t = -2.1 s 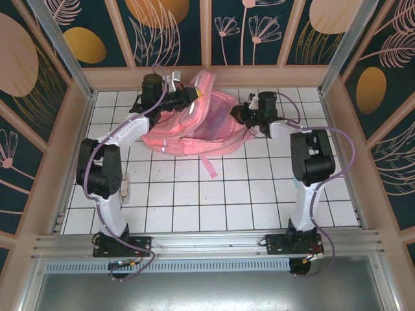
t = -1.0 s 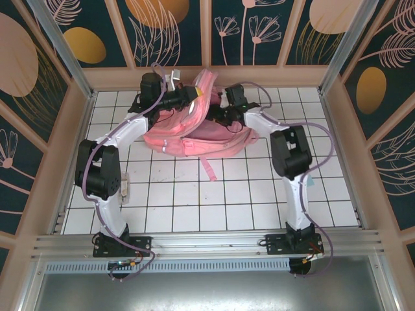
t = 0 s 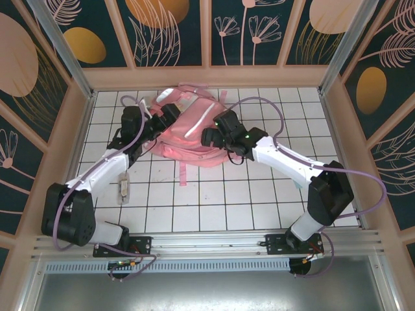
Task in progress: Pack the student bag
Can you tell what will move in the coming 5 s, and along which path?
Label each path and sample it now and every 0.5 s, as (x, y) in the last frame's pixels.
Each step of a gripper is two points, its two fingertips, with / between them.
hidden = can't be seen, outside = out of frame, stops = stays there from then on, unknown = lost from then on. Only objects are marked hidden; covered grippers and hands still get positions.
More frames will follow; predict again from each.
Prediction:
pink backpack: (195, 126) (191, 125) (191, 124) (201, 126) (204, 126) (201, 124) (202, 123) (204, 122) (203, 123) (197, 123) (191, 119)
robot's left gripper: (166, 120)/(178, 109) (145, 142)/(156, 129) (159, 130)/(159, 130) (175, 136)/(175, 136) (175, 136)/(175, 136) (174, 139)/(174, 139) (176, 139)/(176, 139) (180, 139)/(180, 139) (179, 138)/(179, 138) (173, 134)/(173, 134) (159, 120)/(159, 120)
robot's right gripper: (208, 137)/(230, 140) (224, 142)/(246, 148) (209, 141)/(228, 145) (182, 155)/(190, 156) (180, 153)/(187, 155) (181, 150)/(185, 151) (188, 151)/(189, 152) (202, 155)/(202, 155) (212, 156)/(213, 156) (228, 153)/(228, 153) (224, 152)/(224, 152)

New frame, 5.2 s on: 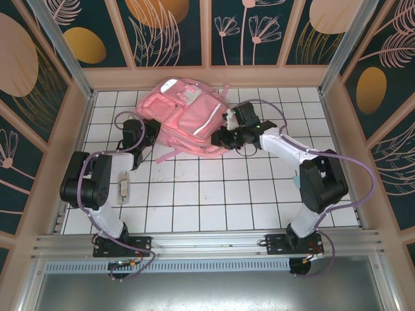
pink backpack: (188, 117) (187, 118) (187, 118) (187, 118) (188, 119) (188, 120) (189, 120) (193, 120) (201, 118) (208, 120) (216, 125)
robot's left gripper: (158, 123)/(158, 122) (158, 123)/(158, 123) (158, 124)/(158, 124) (158, 124)/(158, 123) (157, 127)/(161, 118) (170, 145)/(175, 131) (192, 141)/(193, 141) (194, 143)/(194, 143) (189, 143)/(190, 142) (177, 120)/(186, 111) (165, 134)/(175, 123)
robot's right gripper: (211, 143)/(215, 144) (202, 149)/(209, 148) (201, 154)/(206, 152) (202, 157)/(206, 156) (207, 155)/(207, 155) (200, 151)/(200, 151) (204, 156)/(205, 156) (226, 149)/(226, 149) (234, 147)/(234, 147) (197, 152)/(197, 152) (187, 148)/(187, 148)

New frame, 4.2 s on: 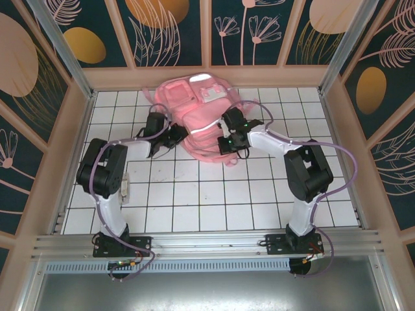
pink backpack: (204, 118) (212, 122) (220, 126) (222, 127) (221, 126) (214, 123) (208, 121) (208, 121) (211, 121) (216, 121) (216, 121)
robot's left gripper: (186, 134)/(188, 133) (170, 121)/(181, 111) (168, 147)/(177, 135) (178, 142)/(179, 141) (175, 138)/(175, 138) (174, 134)/(174, 134) (163, 132)/(165, 129) (165, 144)/(168, 140) (176, 145)/(178, 142) (183, 146)/(185, 143) (176, 143)/(182, 140)
robot's right gripper: (223, 150)/(223, 150) (188, 153)/(188, 153) (186, 148)/(186, 148) (198, 160)/(198, 160) (238, 159)/(238, 159) (254, 131)/(254, 131) (245, 126)/(258, 123) (214, 128)/(228, 126) (205, 142)/(218, 141) (189, 160)/(202, 158) (219, 134)/(228, 137)

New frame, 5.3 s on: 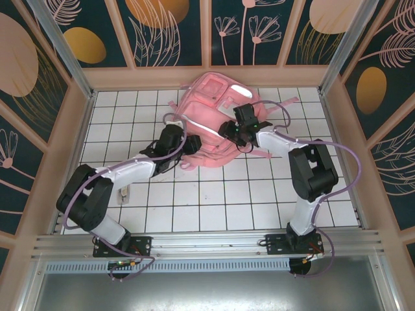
robot's left gripper: (189, 141)/(198, 140) (203, 146)/(214, 149) (206, 144)/(215, 147) (211, 147)/(211, 147) (192, 142)/(192, 142) (212, 152)/(212, 152) (231, 154)/(231, 154) (213, 139)/(221, 139) (205, 139)/(216, 139) (205, 143)/(218, 142) (205, 145)/(214, 143)
robot's right gripper: (222, 132)/(231, 137) (224, 132)/(224, 132) (223, 130)/(223, 131) (225, 128)/(225, 128) (228, 127)/(228, 127) (240, 123)/(240, 123) (241, 116)/(252, 122) (239, 127)/(248, 135) (234, 129)/(241, 137) (233, 126)/(234, 126) (231, 122)/(231, 123)

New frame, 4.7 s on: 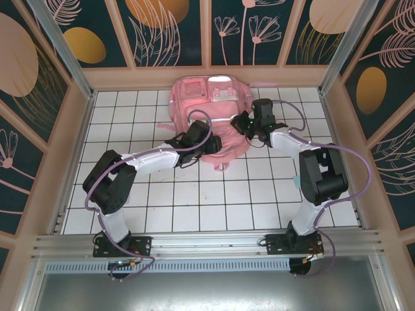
robot's left gripper: (205, 144)/(217, 142) (207, 144)/(208, 144) (196, 145)/(196, 145) (183, 142)/(184, 143) (218, 161)/(219, 161) (223, 142)/(223, 142) (189, 127)/(210, 124) (185, 131)/(206, 127) (186, 134)/(204, 131) (188, 136)/(206, 134) (191, 138)/(206, 136)
robot's right gripper: (232, 123)/(232, 123) (230, 122)/(231, 123) (231, 122)/(232, 122) (235, 121)/(235, 121) (239, 107)/(247, 111) (242, 115)/(254, 124) (227, 118)/(234, 128) (224, 122)/(232, 132) (226, 120)/(229, 124) (228, 116)/(232, 121) (228, 122)/(228, 122)

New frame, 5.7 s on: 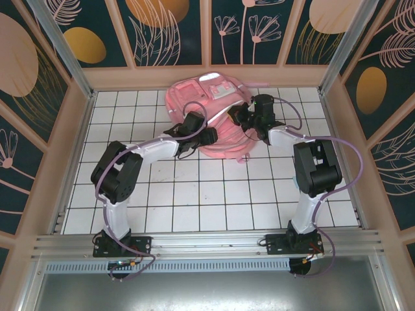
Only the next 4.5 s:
robot's left gripper: (200, 138)/(213, 135) (211, 138)/(214, 137) (212, 138)/(214, 138) (214, 140)/(214, 140) (204, 137)/(204, 138) (190, 129)/(191, 130) (165, 131)/(179, 136) (122, 142)/(145, 137) (115, 180)/(135, 168) (122, 191)/(136, 182)
robot's right gripper: (227, 112)/(228, 112) (229, 109)/(229, 110) (231, 109)/(231, 109) (232, 109)/(232, 109) (232, 109)/(232, 109) (230, 112)/(230, 113) (231, 111)/(231, 111) (224, 105)/(235, 116) (232, 121)/(248, 130) (234, 121)/(250, 131)

